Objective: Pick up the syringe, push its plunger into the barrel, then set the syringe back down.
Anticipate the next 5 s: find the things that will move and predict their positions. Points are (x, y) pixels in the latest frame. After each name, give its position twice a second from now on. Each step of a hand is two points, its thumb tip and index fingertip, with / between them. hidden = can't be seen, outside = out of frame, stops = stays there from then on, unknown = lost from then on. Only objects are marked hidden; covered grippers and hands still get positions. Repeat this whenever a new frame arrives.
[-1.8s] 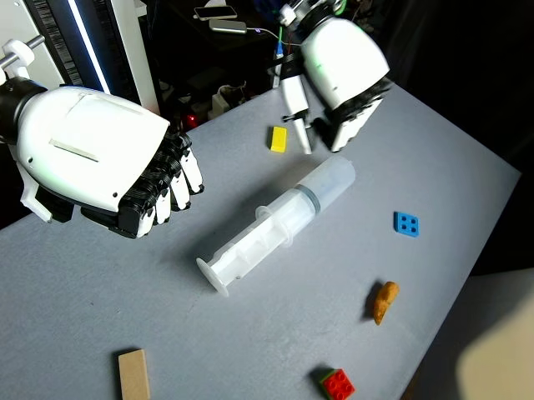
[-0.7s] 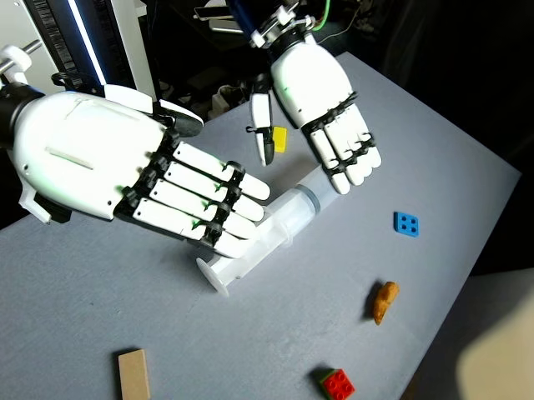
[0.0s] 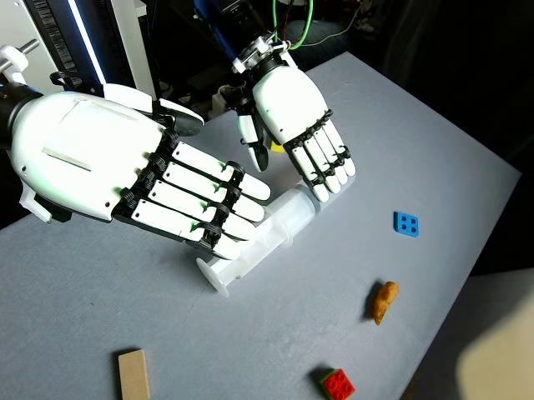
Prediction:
large translucent plastic syringe: (279, 222) (279, 222) (279, 222) (280, 223) (280, 223) (280, 223) (278, 218) (273, 216) (260, 214) (268, 215) (281, 216)
left robot hand: (203, 125)/(270, 195) (202, 126)/(269, 196) (203, 126)/(269, 196) (202, 126)/(269, 196) (202, 126)/(269, 196) (202, 126)/(269, 196) (202, 126)/(269, 196) (201, 127)/(268, 197) (205, 122)/(266, 206) (168, 134)/(215, 251) (121, 152)/(150, 305)
right robot hand: (262, 171)/(324, 201) (264, 180)/(322, 209) (265, 190)/(321, 224) (267, 197)/(323, 232) (270, 201)/(325, 238) (271, 202)/(326, 239) (273, 198)/(321, 238) (273, 193)/(309, 229) (261, 193)/(292, 226) (271, 194)/(301, 229) (286, 196)/(318, 232)

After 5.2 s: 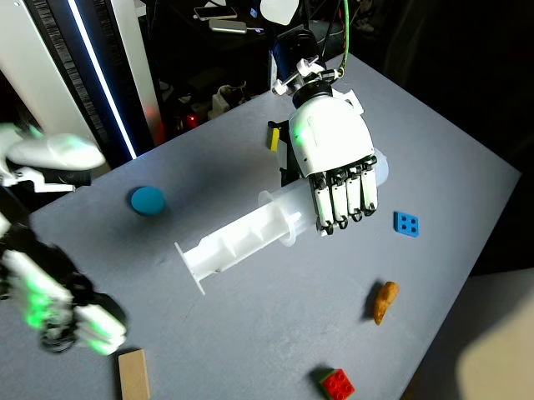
large translucent plastic syringe: (286, 217) (288, 218) (292, 217) (308, 212) (322, 205) (337, 197) (340, 193) (329, 195) (310, 203) (298, 212) (299, 220)
left robot hand: (103, 158)/(124, 327) (165, 194)/(178, 304) (196, 176)/(208, 288) (228, 172)/(239, 283) (254, 157)/(267, 265) (282, 141)/(296, 244) (291, 126)/(308, 227) (277, 124)/(298, 225) (256, 107)/(300, 232) (243, 119)/(309, 226) (236, 151)/(320, 218)
right robot hand: (292, 197)/(325, 233) (294, 198)/(326, 235) (296, 197)/(329, 233) (307, 193)/(343, 227) (311, 193)/(347, 226) (314, 192)/(352, 225) (308, 192)/(345, 228) (298, 193)/(332, 232) (279, 202)/(311, 240) (267, 211)/(293, 247) (267, 221)/(292, 254)

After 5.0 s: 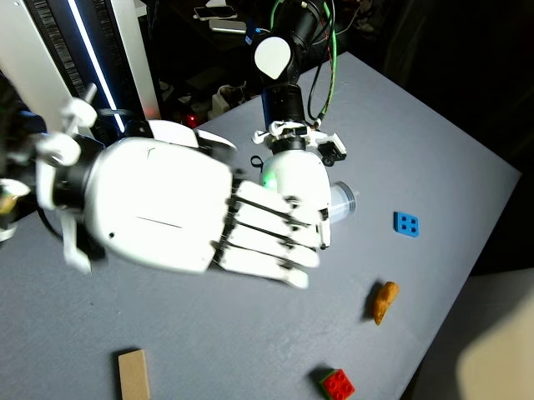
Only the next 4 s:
large translucent plastic syringe: (299, 220) (302, 224) (302, 226) (299, 227) (297, 228) (294, 229) stops
left robot hand: (236, 151)/(320, 218) (249, 173)/(339, 230) (259, 175)/(341, 248) (258, 176)/(338, 253) (256, 177)/(335, 257) (252, 181)/(321, 258) (236, 199)/(266, 248) (226, 204)/(240, 245) (224, 204)/(238, 245)
right robot hand: (267, 221)/(292, 254) (275, 226)/(303, 260) (282, 223)/(315, 258) (274, 219)/(326, 258) (265, 215)/(336, 258) (266, 206)/(345, 245) (300, 179)/(346, 188) (317, 172)/(341, 170) (331, 168)/(355, 164)

